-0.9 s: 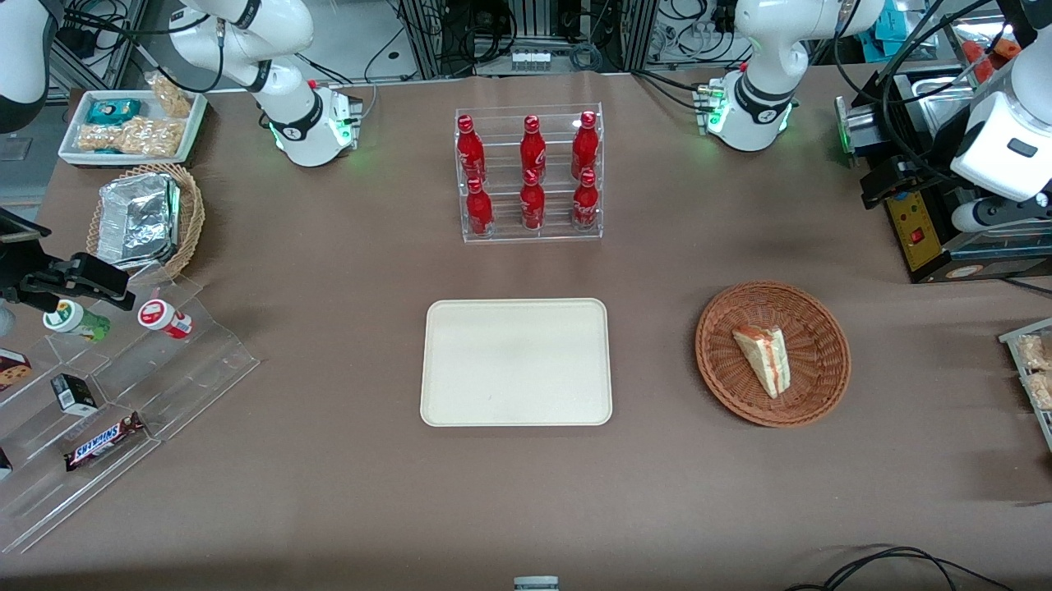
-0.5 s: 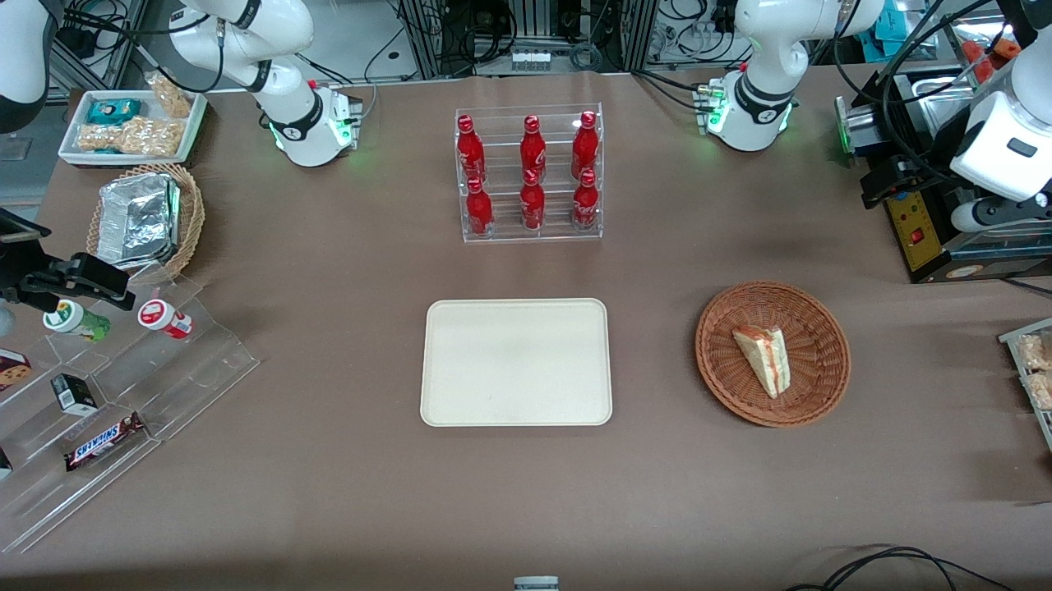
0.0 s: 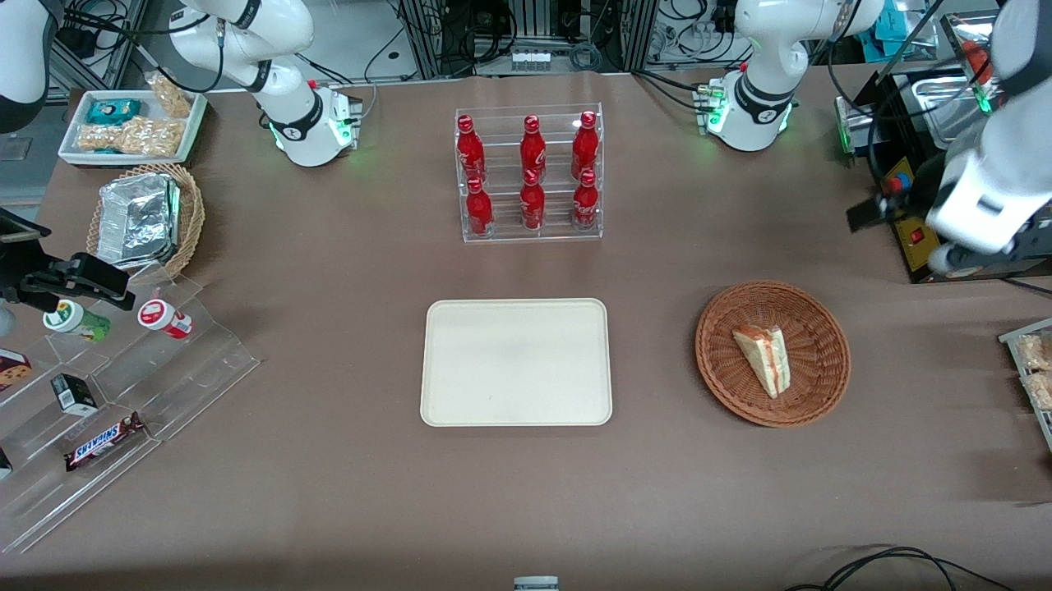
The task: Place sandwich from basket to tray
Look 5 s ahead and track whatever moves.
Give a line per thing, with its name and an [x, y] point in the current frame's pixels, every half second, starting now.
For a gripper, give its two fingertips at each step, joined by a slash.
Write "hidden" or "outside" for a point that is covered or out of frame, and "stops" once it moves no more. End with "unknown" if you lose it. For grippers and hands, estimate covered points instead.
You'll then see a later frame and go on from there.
triangular sandwich: [763, 358] [763, 358] [763, 358] [763, 358] [763, 359] [763, 363] [755, 362] [675, 353] [579, 350] [543, 355] [536, 355]
gripper: [853, 227]/[916, 211] [803, 331]/[847, 303] [770, 350]/[808, 325] [759, 353]/[795, 329] [740, 348]/[775, 326] [751, 344]/[762, 338] [757, 342]/[764, 339] [670, 315]/[678, 314] [562, 314]/[570, 313] [538, 328]/[546, 327] [520, 325]/[547, 322]

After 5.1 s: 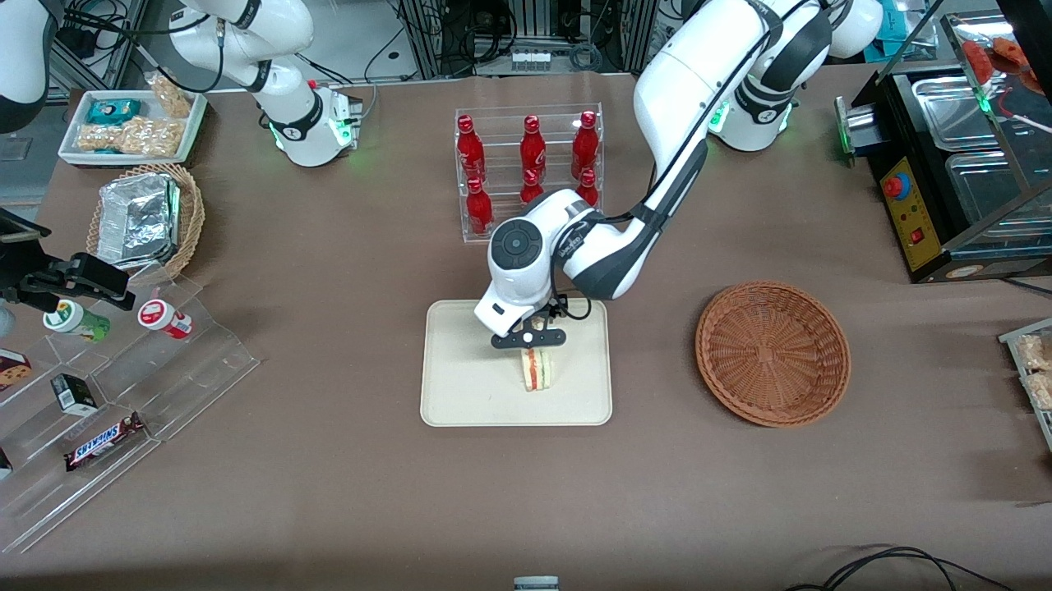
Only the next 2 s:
gripper: [514, 323]/[549, 320] [535, 316]/[585, 308] [664, 289]/[721, 275] [847, 261]/[909, 246] [873, 256]/[941, 247]

